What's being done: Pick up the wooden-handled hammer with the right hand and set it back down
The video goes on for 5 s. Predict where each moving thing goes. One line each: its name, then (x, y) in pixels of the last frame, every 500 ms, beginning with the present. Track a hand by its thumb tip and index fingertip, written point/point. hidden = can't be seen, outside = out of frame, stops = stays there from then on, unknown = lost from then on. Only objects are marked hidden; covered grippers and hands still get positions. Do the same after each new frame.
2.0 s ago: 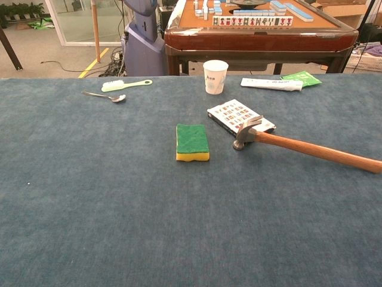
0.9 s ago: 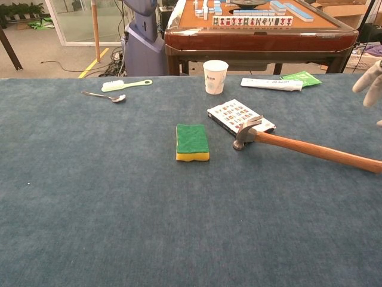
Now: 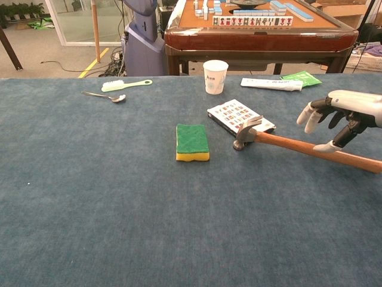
wooden-handled claw hammer: (303, 147) (303, 147) (303, 147) (303, 147) (303, 147) (303, 147) (303, 145) (303, 140) (304, 126) (305, 105) (300, 86)
five-fingered robot hand: (314, 149)/(298, 123) (296, 150)/(283, 129) (289, 150)/(276, 132) (285, 147)/(273, 135) (283, 148)/(274, 137) (283, 145)/(273, 140) (285, 142)/(272, 144) (284, 136)/(270, 142) (286, 122)/(270, 129) (289, 101)/(272, 109) (286, 83)/(268, 92)

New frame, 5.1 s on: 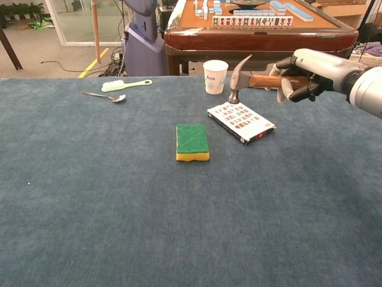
wooden-handled claw hammer: (299, 83) (283, 83) (267, 96) (255, 103) (253, 92) (256, 99) (257, 94) (278, 85) (264, 105) (251, 116) (289, 79)
five-fingered robot hand: (285, 80)/(267, 89) (260, 84)/(244, 88) (245, 98)/(231, 103) (233, 105)/(222, 106) (232, 94)/(224, 92) (234, 105)/(220, 106) (236, 96)/(223, 96) (261, 79)/(242, 84) (247, 102)/(231, 103) (232, 117)/(218, 118) (268, 74)/(249, 75)

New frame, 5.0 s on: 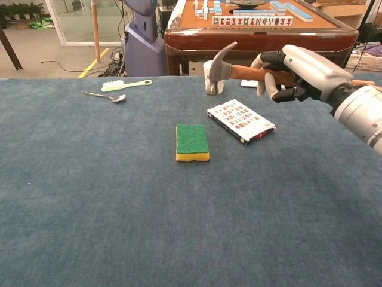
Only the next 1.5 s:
wooden-handled claw hammer: (289, 79) (286, 114) (284, 147) (282, 160)
five-fingered robot hand: (268, 74)/(249, 75) (267, 112)/(251, 112) (271, 138)/(257, 106) (313, 131)/(297, 77)

